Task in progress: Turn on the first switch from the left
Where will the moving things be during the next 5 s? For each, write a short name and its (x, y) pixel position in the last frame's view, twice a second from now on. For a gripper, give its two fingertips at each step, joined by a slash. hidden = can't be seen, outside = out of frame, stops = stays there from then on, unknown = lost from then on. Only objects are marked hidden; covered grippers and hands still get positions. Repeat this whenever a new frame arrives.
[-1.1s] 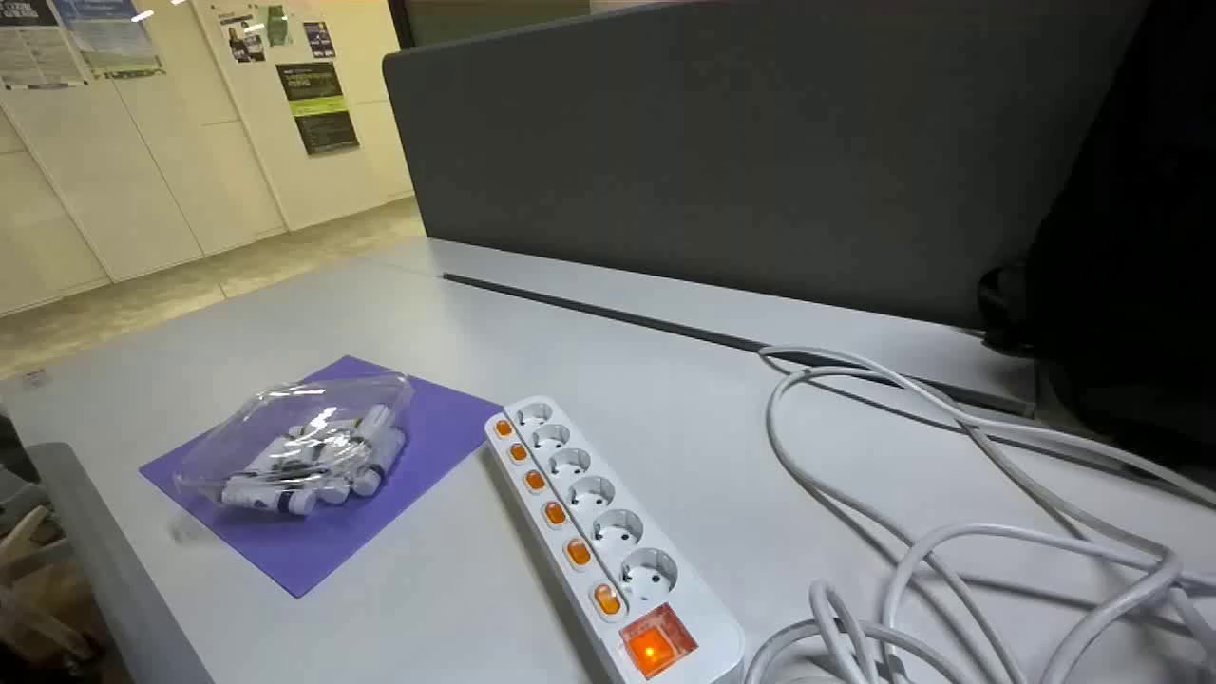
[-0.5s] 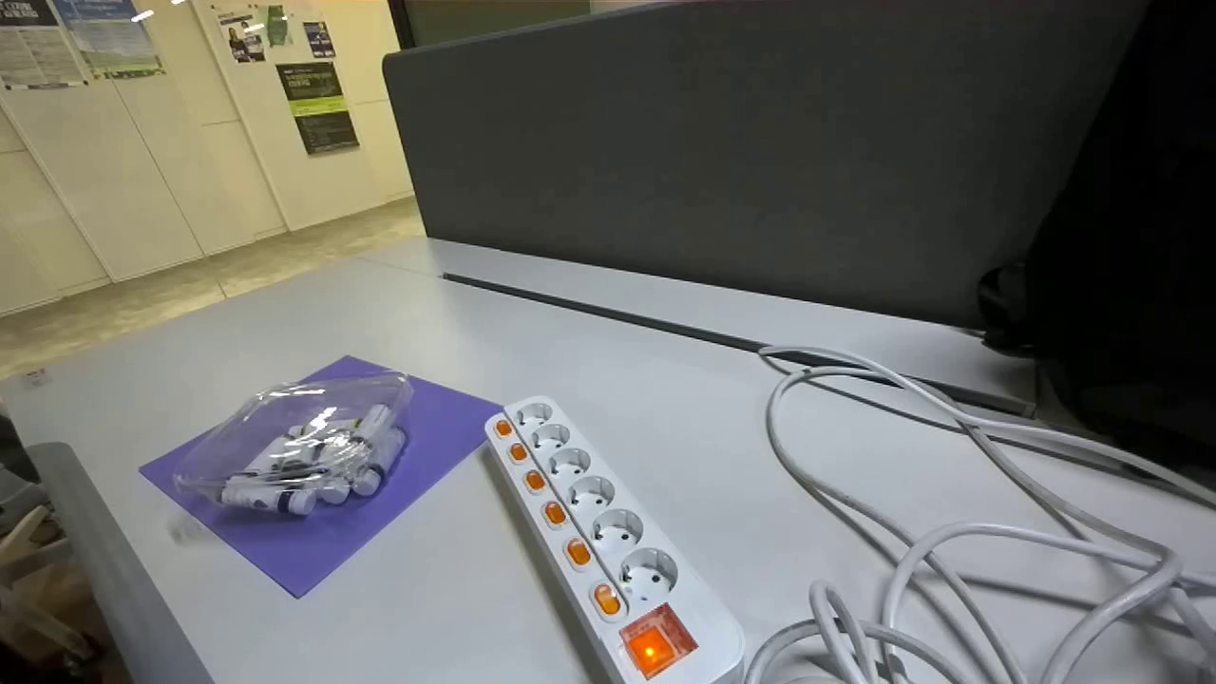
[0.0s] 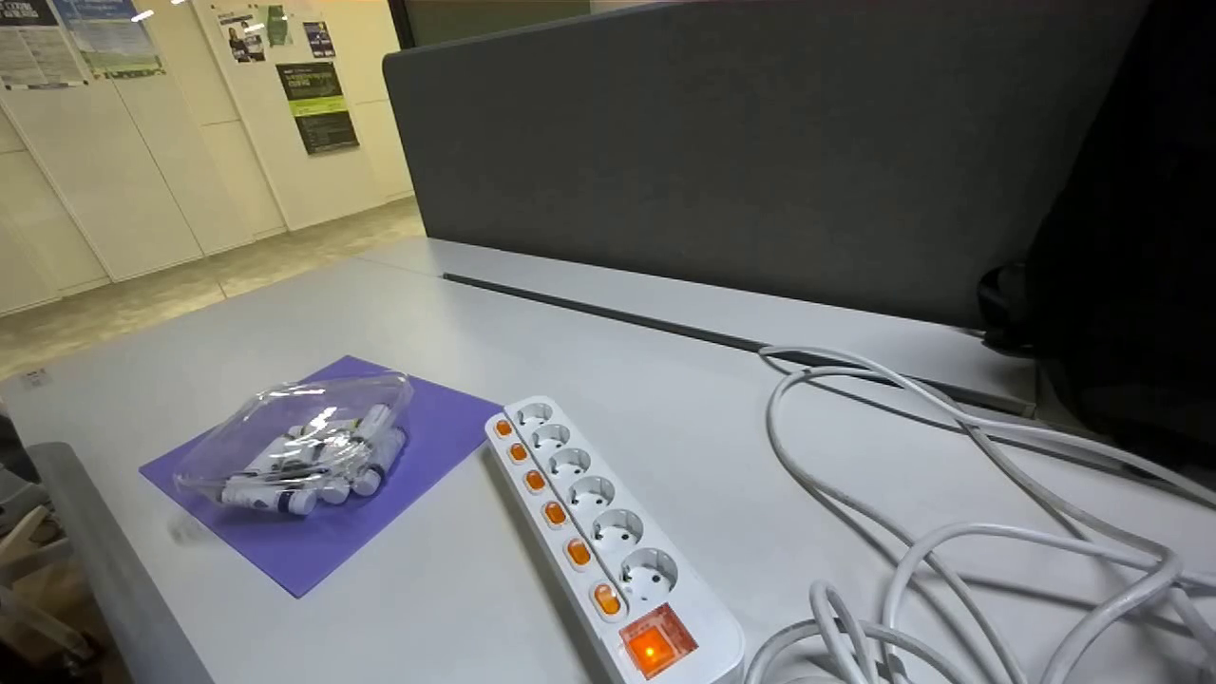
gripper: outside (365, 102)/(337, 99) (472, 242)/(451, 224) (471, 315)/(468, 311) (469, 343)/(469, 343) (486, 355)/(485, 355) (504, 394)/(504, 393) (498, 416)/(498, 415) (497, 432)/(497, 431) stops

